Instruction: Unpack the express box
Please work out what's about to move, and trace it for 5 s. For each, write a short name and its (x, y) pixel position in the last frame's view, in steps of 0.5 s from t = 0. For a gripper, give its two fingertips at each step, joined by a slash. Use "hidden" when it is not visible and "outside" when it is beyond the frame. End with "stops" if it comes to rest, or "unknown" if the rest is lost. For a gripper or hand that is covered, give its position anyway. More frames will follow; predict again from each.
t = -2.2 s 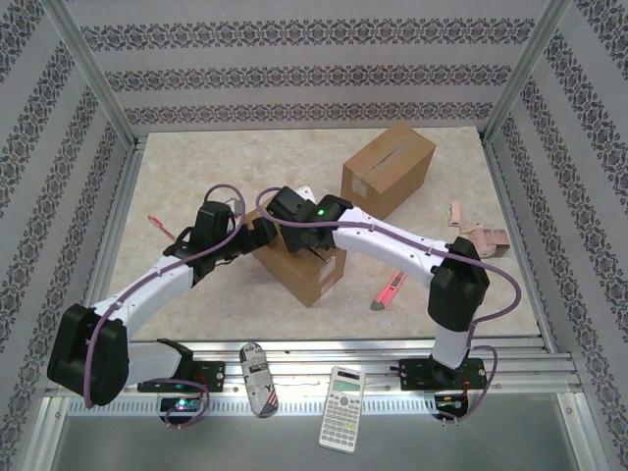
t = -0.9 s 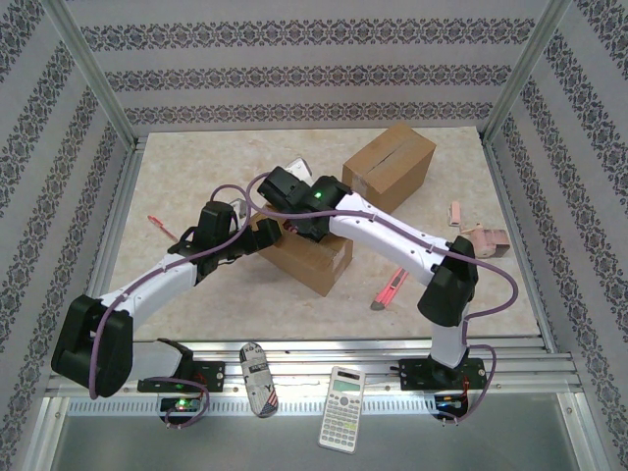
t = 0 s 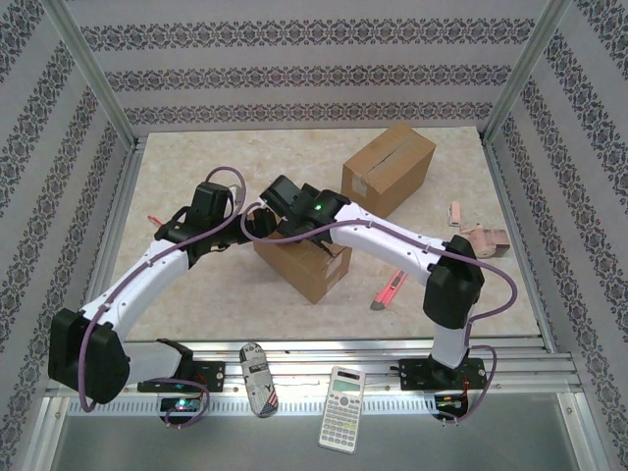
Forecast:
brown cardboard box: (302, 251) (300, 243) (301, 236) (302, 231) (304, 226) (305, 221) (308, 218) (312, 217) (316, 213) (315, 216) (313, 228)
robot's left gripper: (243, 232)/(272, 223) (237, 230)/(265, 219) (240, 225)/(266, 214) (243, 223)/(269, 212) (245, 219)/(271, 208) (245, 216)/(270, 206) (247, 213)/(272, 203) (246, 210)/(271, 200) (246, 198)/(272, 188) (246, 210)/(272, 200) (252, 215)/(275, 204)
robot's right gripper: (293, 223)/(309, 198) (286, 216)/(300, 194) (289, 203)/(302, 182) (292, 196)/(302, 180) (293, 177)/(293, 177) (299, 170)/(299, 170) (313, 157)/(313, 157) (318, 155)/(322, 152) (324, 166)/(335, 159) (337, 163)/(338, 163) (335, 189)/(335, 189)

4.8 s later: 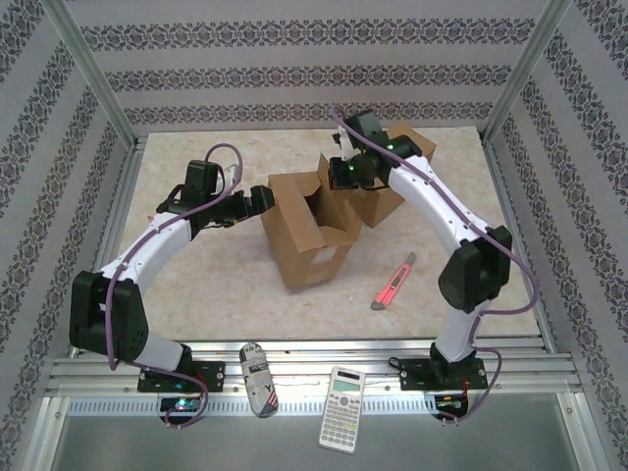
brown cardboard box: (311, 225) (315, 234) (311, 236) (308, 237) (308, 237) (310, 237) (314, 236) (317, 235) stops
robot's left gripper: (249, 212)/(273, 202) (257, 222)/(280, 211) (250, 214)/(277, 204) (251, 213)/(279, 205) (246, 211)/(275, 205) (256, 215)/(286, 211) (265, 220)/(293, 215) (256, 192)/(292, 196) (269, 212)/(303, 230) (283, 215)/(317, 234) (289, 215)/(320, 235)
robot's right gripper: (333, 180)/(333, 180) (334, 196)/(334, 196) (335, 200)/(337, 202) (332, 186)/(356, 204) (321, 212)/(350, 225) (334, 222)/(344, 226) (340, 224)/(341, 224) (340, 224)/(340, 224) (344, 222)/(345, 222) stops

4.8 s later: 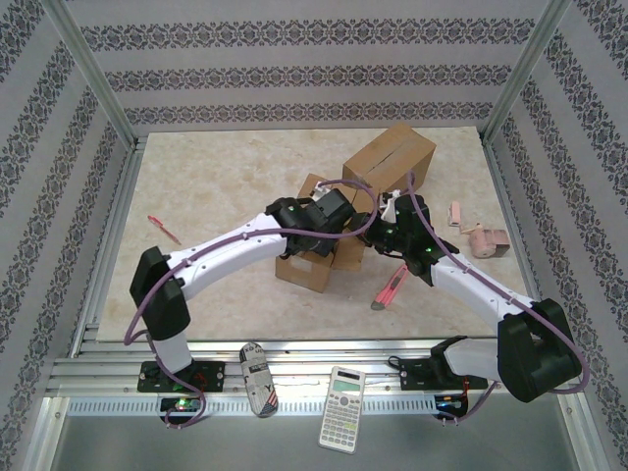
robot's left gripper: (288, 216)/(321, 235) (289, 206)/(316, 225) (293, 205)/(308, 218) (300, 206)/(300, 206) (279, 202)/(280, 202) (279, 202)/(279, 202) (284, 201)/(284, 201) (278, 177)/(313, 189) (346, 201)/(346, 201) (331, 201)/(341, 225) (326, 190)/(334, 214)
robot's right gripper: (346, 223)/(347, 223) (347, 223)/(347, 224) (348, 224)/(348, 224) (349, 224)/(349, 224) (347, 224)/(348, 225) (346, 223)/(350, 227) (339, 210)/(352, 225) (343, 217)/(344, 218) (354, 217)/(355, 218) (357, 221)/(357, 222) (357, 222)/(357, 223)

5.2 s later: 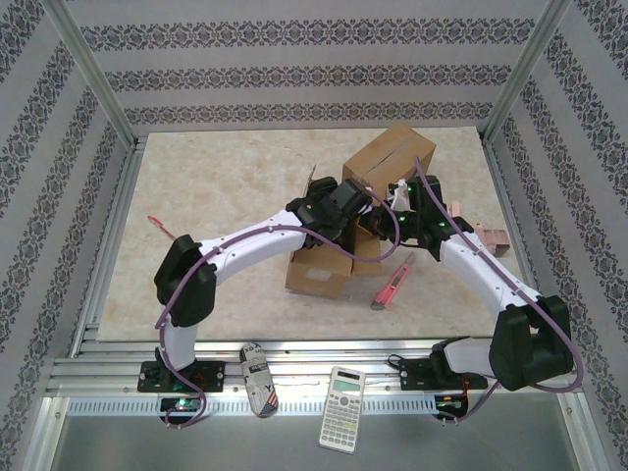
brown cardboard box: (328, 235) (330, 229) (332, 222) (331, 218) (326, 218) (324, 219) (326, 221) (326, 220) (324, 220) (322, 221) (314, 217)
robot's left gripper: (325, 187)/(332, 210) (328, 198)/(328, 198) (321, 182)/(321, 182) (299, 172)/(299, 173) (285, 181)/(285, 182) (288, 191)/(288, 191) (290, 194)/(291, 194) (287, 192)/(288, 193) (285, 194)/(285, 194) (281, 198)/(281, 198) (270, 197)/(271, 197)
robot's right gripper: (356, 222)/(357, 223) (356, 224)/(357, 225) (348, 214)/(367, 226) (371, 228)/(392, 225) (357, 238)/(357, 238) (323, 232)/(323, 232) (318, 230)/(322, 225) (310, 238)/(328, 221) (313, 229)/(313, 229) (316, 228)/(317, 227) (322, 212)/(323, 212)

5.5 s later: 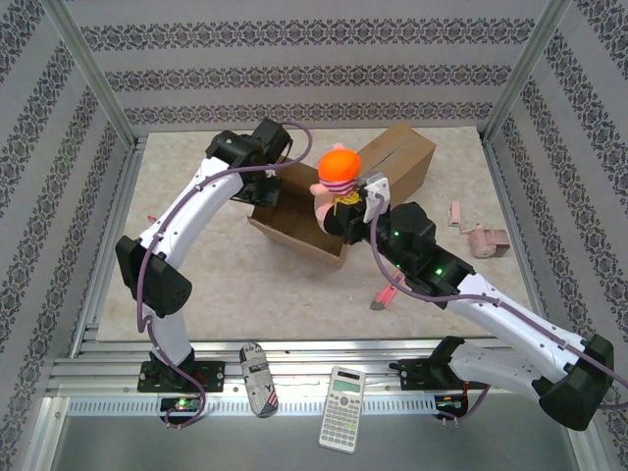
brown cardboard box: (305, 213) (282, 184) (252, 160) (245, 163) stops
brown cardboard box: (388, 174) (388, 174) (388, 174) (388, 174) (385, 172) (383, 171) (381, 170) (381, 170) (381, 170) (381, 170) (366, 174)
plush doll with striped shirt: (337, 189) (380, 162) (429, 181) (449, 195) (438, 196) (427, 196) (416, 196) (417, 197) (417, 197) (418, 197) (414, 194)
robot's left gripper: (259, 200)/(259, 200) (233, 194)/(234, 194) (211, 175)/(211, 175) (211, 174)/(220, 161) (204, 167)/(223, 141) (194, 165)/(216, 142) (203, 183)/(231, 166) (246, 195)/(280, 188) (303, 178)/(334, 175) (333, 158)/(361, 157) (339, 169)/(366, 168)
robot's right gripper: (337, 198)/(338, 197) (377, 170)/(378, 169) (426, 185)/(427, 185) (450, 198)/(450, 198) (434, 200)/(435, 201) (420, 194)/(421, 194) (414, 195)/(421, 199) (411, 179)/(439, 194) (412, 145)/(440, 160) (402, 135)/(426, 149) (390, 139)/(408, 151)

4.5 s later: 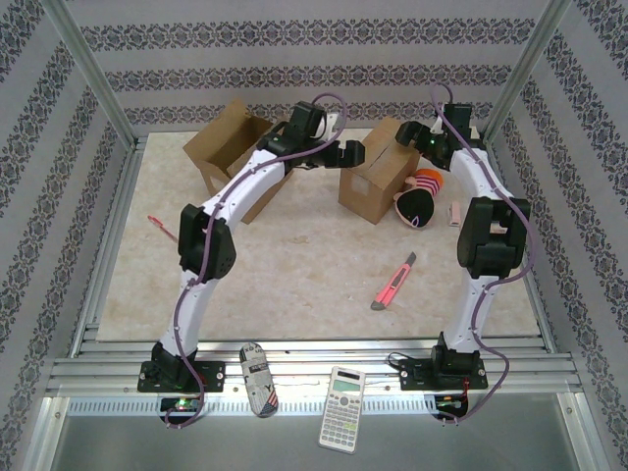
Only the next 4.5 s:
brown cardboard box: (381, 170) (366, 174) (345, 188) (323, 211) (312, 227) (308, 233) (304, 228) (301, 224) stops
robot's left gripper: (333, 158)/(361, 157) (339, 169)/(366, 169) (314, 194)/(343, 194) (297, 228)/(326, 228) (296, 252)/(325, 254) (287, 251)/(317, 253) (286, 245)/(317, 247) (282, 237)/(314, 239) (277, 225)/(310, 230) (272, 224)/(306, 229)
robot's right gripper: (402, 135)/(426, 149) (390, 140)/(408, 151) (356, 153)/(372, 162) (324, 177)/(341, 181) (301, 195)/(317, 194) (297, 200)/(316, 200) (293, 195)/(309, 195) (296, 187)/(320, 189) (357, 178)/(390, 183) (385, 257)/(413, 269)

